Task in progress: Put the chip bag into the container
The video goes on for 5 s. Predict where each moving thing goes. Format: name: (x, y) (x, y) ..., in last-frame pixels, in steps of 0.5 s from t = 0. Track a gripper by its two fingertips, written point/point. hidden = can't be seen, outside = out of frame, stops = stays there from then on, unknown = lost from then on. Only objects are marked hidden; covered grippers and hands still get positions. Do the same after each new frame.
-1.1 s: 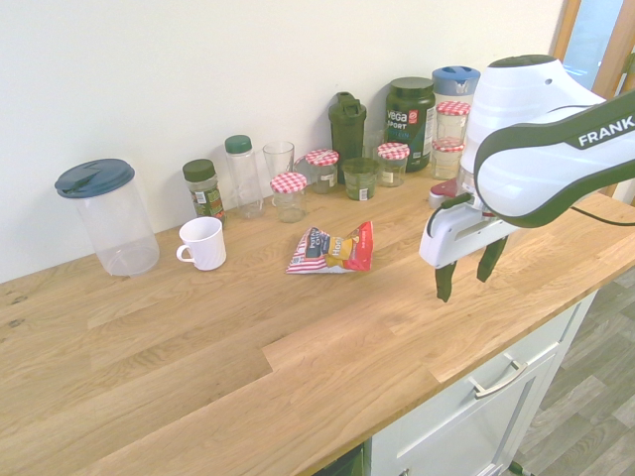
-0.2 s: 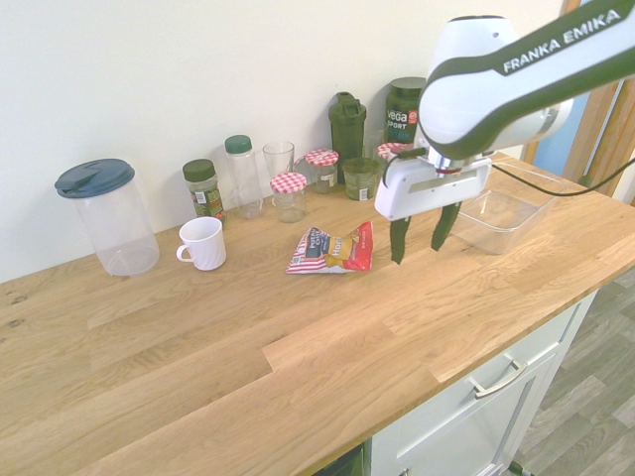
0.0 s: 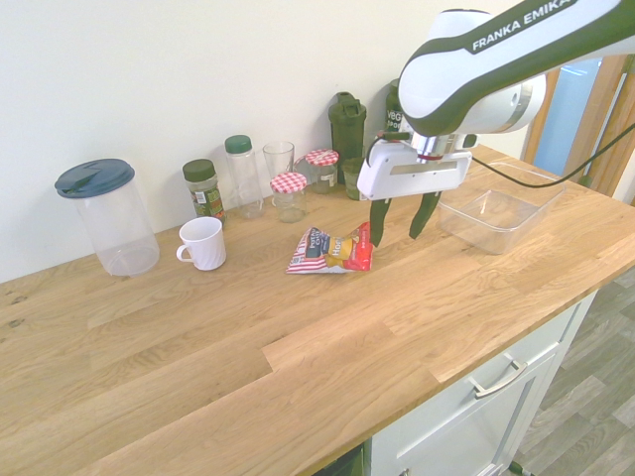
red and yellow chip bag: (332, 251) (332, 251) (332, 251) (331, 252) (331, 252) (359, 230) (406, 193) (468, 174) (502, 164) (515, 162) (520, 173)
robot gripper: (376, 246)/(413, 238) (350, 236)/(387, 235) (344, 239)/(376, 239) (352, 239)/(374, 242) (356, 238)/(365, 240) (378, 210)/(383, 212) (415, 164)/(419, 166) (475, 143)/(479, 145) (508, 134)/(512, 136) (522, 132)/(526, 134) (527, 143)/(531, 145)

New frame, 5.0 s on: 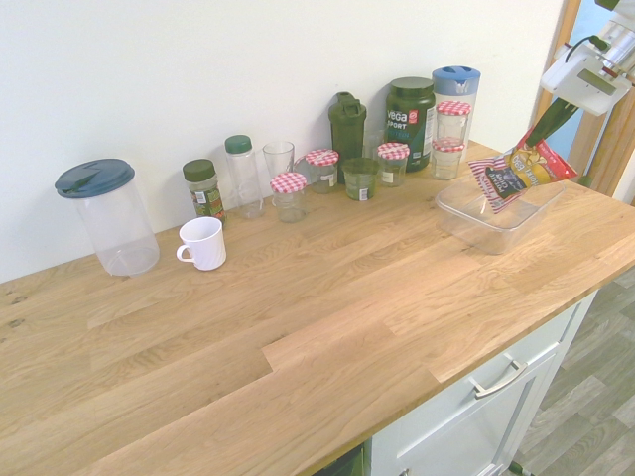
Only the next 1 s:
red and yellow chip bag: (520, 173) (517, 194) (516, 200)
robot gripper: (527, 143)/(531, 145) (530, 167)/(534, 169) (531, 177)/(541, 180)

